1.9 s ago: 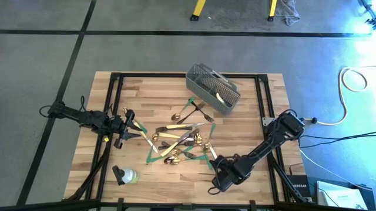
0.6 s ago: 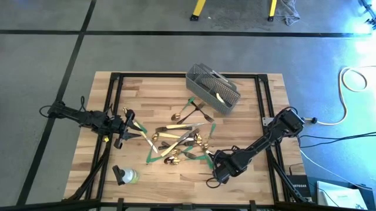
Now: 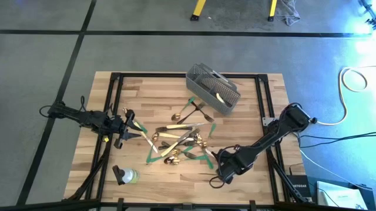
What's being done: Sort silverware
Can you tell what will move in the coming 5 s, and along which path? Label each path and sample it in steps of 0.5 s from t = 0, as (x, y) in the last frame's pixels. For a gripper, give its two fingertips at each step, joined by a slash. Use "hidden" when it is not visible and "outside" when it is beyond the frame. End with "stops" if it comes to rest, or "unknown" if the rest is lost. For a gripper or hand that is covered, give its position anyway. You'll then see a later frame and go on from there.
cream-handled knife: (203, 147) (206, 144) (211, 139) (218, 129) (217, 123) (211, 120) (209, 120) stops
robot's left gripper: (143, 131)/(142, 135) (143, 131)/(142, 134) (144, 119)/(143, 125) (165, 112)/(166, 122) (201, 123)/(200, 132) (214, 130)/(212, 139) (218, 128)/(215, 138) (219, 130)/(216, 138) (218, 132)/(216, 137) stops
robot's right gripper: (228, 166)/(229, 164) (230, 162)/(231, 161) (227, 152)/(228, 151) (226, 139)/(227, 138) (219, 129)/(220, 128) (212, 127)/(213, 125) (210, 127)/(211, 126) stops

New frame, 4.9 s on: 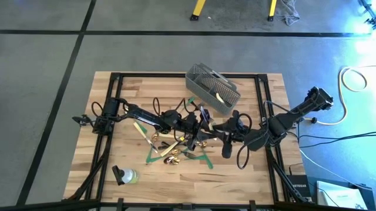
robot's left gripper: (217, 134)/(216, 137) (217, 134)/(216, 137) (217, 134)/(216, 137) (217, 134)/(216, 137) (216, 136)/(215, 138) (217, 137)/(216, 139) (216, 140)/(215, 142) (214, 145)/(212, 147) stops
robot's right gripper: (210, 130)/(211, 127) (210, 130)/(212, 125) (213, 129)/(214, 124) (218, 124)/(219, 119) (217, 139)/(217, 135) (211, 138)/(209, 139) (216, 133)/(214, 133) (219, 133)/(216, 134) (215, 138)/(212, 140) (214, 137)/(210, 139) (211, 135)/(207, 137)

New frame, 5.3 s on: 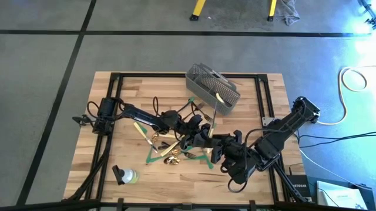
cream-handled knife: (211, 128) (211, 129) (211, 130) (212, 131) (218, 124) (231, 107) (237, 97) (235, 95) (231, 94) (230, 96) (230, 97)
robot's left gripper: (214, 144)/(212, 146) (213, 145)/(212, 146) (214, 144)/(212, 146) (213, 145)/(210, 147) (213, 145)/(207, 149) (212, 152)/(206, 159) (213, 157)/(207, 166) (213, 161)/(205, 169) (204, 150)/(198, 158) (196, 139)/(192, 146) (196, 137)/(191, 144)
robot's right gripper: (210, 136)/(207, 138) (208, 138)/(207, 139) (208, 138)/(207, 138) (209, 139)/(207, 139) (212, 135)/(211, 136) (233, 100)/(233, 99) (232, 99)/(233, 97) (235, 91)/(236, 89) (229, 92)/(230, 90) (228, 95)/(229, 93) (226, 98)/(228, 95)

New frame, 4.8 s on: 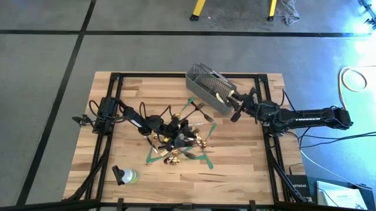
cream-handled knife: (230, 97) (229, 97) (226, 98) (220, 98) stops
robot's left gripper: (196, 137)/(192, 144) (195, 137)/(190, 145) (191, 137)/(187, 147) (183, 136)/(181, 146) (162, 134)/(161, 143) (142, 127)/(139, 136) stops
robot's right gripper: (227, 97)/(228, 94) (226, 98)/(227, 95) (224, 98)/(226, 95) (220, 97)/(222, 94) (216, 96)/(218, 93) (214, 104)/(215, 101) stops

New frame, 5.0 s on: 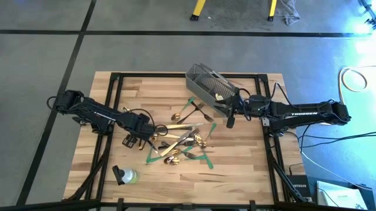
green-handled gold spoon: (152, 149) (152, 149) (152, 149) (151, 149) (151, 152) (150, 154) (150, 154) (149, 155) stops
robot's left gripper: (141, 129)/(137, 136) (141, 129)/(137, 136) (139, 131)/(136, 135) (138, 133)/(137, 134) (139, 135)/(138, 136) (138, 135)/(138, 136) stops

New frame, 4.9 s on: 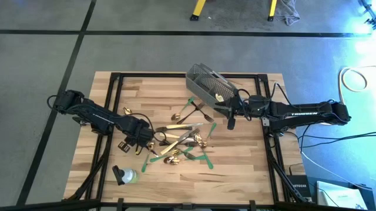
cream-handled knife: (144, 142) (144, 142) (144, 142) (144, 142) (144, 142) (145, 142) (147, 140) (153, 136) stops
robot's left gripper: (137, 137)/(135, 140) (138, 137)/(135, 139) (137, 137)/(135, 140) (137, 136)/(135, 139) (137, 136)/(135, 139) (137, 137)/(135, 138) (134, 132)/(133, 134) (138, 126)/(136, 128) (137, 124)/(135, 126) (131, 120)/(130, 122) (138, 120)/(138, 121)
robot's right gripper: (214, 108)/(215, 105) (214, 108)/(215, 105) (214, 109)/(215, 105) (214, 109)/(215, 105) (214, 109)/(215, 105) (214, 109)/(215, 105) (214, 110)/(214, 106) (211, 114)/(211, 110) (201, 118)/(202, 115) (200, 125)/(199, 121) (199, 126)/(199, 122)

